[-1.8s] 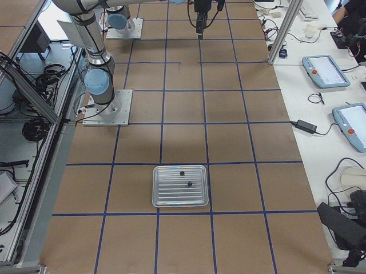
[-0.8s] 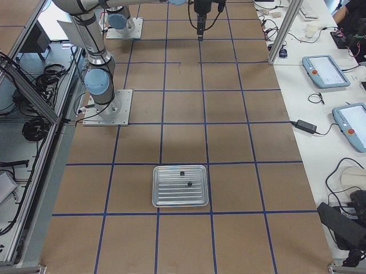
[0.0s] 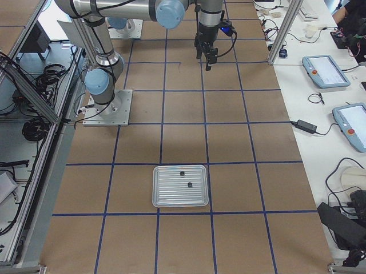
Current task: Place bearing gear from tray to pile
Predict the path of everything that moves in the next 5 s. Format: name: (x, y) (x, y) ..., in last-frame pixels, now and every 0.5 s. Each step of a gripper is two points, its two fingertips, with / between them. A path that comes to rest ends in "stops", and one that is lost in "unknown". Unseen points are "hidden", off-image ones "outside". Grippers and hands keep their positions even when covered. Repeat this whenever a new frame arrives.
robot's right gripper: (199, 60)/(208, 71) (193, 112)/(205, 125) (184, 154)/(197, 167) (178, 168)/(193, 177) (176, 171)/(189, 178) (180, 174)/(184, 176) (182, 167)/(186, 169) (182, 131)/(185, 134) (192, 90)/(195, 94) (195, 65)/(196, 68) (193, 59)/(194, 62)

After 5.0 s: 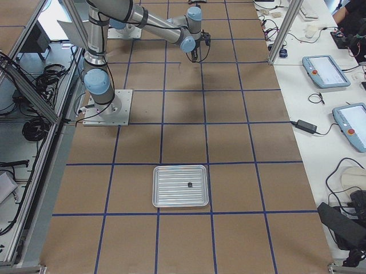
robot's left gripper: outside outside outside (195, 12)/(196, 20) (196, 41)/(199, 49) (195, 55)/(198, 63) (191, 56)/(194, 64) (194, 56)/(195, 62) (194, 56)/(195, 62) (196, 58)/(196, 60) (202, 39)/(202, 42)
robot's right gripper: (193, 59)/(194, 62) (193, 59)/(193, 62) (198, 53)/(200, 62) (202, 63)/(205, 74) (198, 102)/(204, 116) (189, 157)/(195, 174) (185, 175)/(191, 192) (185, 177)/(191, 193) (187, 177)/(192, 191) (189, 180)/(192, 188) (191, 181)/(192, 185)

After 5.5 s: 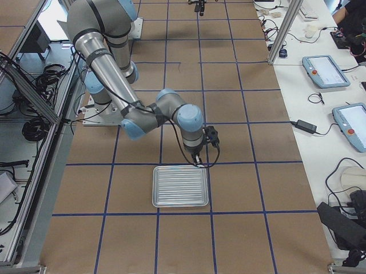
robot's left gripper: (201, 12)/(202, 14) (192, 7)/(192, 9) (192, 9)/(192, 10) (193, 2)/(192, 7) outside/(197, 5) (199, 7)/(200, 13) (197, 12)/(199, 17) (195, 23)/(197, 28) (194, 39)/(196, 46) (193, 50)/(193, 58) (191, 54)/(191, 61)
robot's right gripper: (195, 156)/(196, 160) (197, 109)/(198, 113) (196, 67)/(197, 70) (194, 44)/(194, 47) (192, 46)/(193, 48) (190, 54)/(191, 56) (190, 52)/(193, 58) (199, 40)/(202, 49) (201, 41)/(203, 51) (196, 33)/(197, 44) (194, 33)/(195, 43)

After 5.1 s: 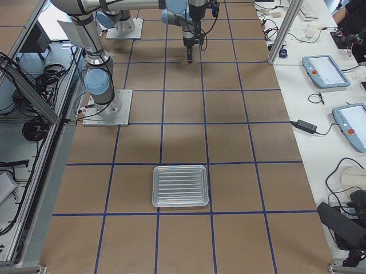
robot's left gripper: (191, 54)/(191, 62) (191, 58)/(191, 60) (196, 44)/(196, 47) (194, 19)/(194, 21) (191, 11)/(191, 13) (193, 12)/(192, 13) (195, 4)/(194, 10) outside outside outside outside
robot's right gripper: (195, 32)/(196, 43) (199, 29)/(200, 40) (200, 28)/(201, 40) stops

